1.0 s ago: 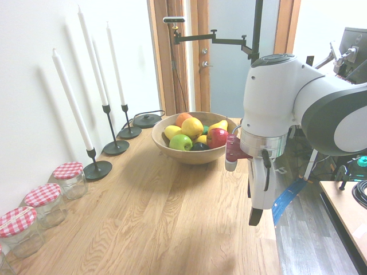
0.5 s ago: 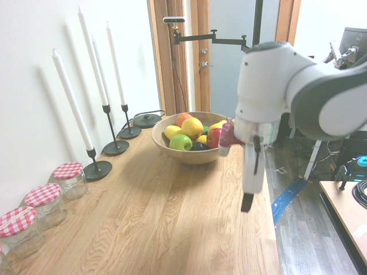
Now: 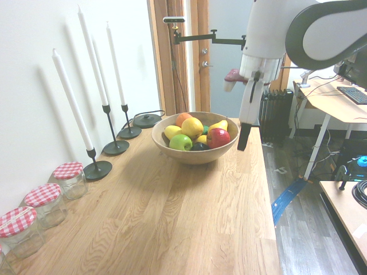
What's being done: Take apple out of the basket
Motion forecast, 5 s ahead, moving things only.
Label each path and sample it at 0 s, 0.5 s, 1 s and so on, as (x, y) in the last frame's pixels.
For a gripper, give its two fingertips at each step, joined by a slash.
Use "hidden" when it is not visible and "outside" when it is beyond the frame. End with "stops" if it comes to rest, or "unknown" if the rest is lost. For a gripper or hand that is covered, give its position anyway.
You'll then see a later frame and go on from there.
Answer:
red apple: (218, 139) (218, 139) (218, 139) (218, 139) (220, 138) (220, 137) (219, 131) (204, 104) (177, 114) (155, 155) (149, 199)
gripper: (247, 128)/(242, 142) (259, 115)/(253, 124) (244, 115)/(237, 124) (230, 120)/(224, 131) (225, 130)/(219, 141) (223, 132)/(218, 142) (223, 130)/(218, 138) (211, 96)/(206, 104) (179, 102)/(172, 114) (157, 142)/(149, 159) (153, 189)/(144, 208)

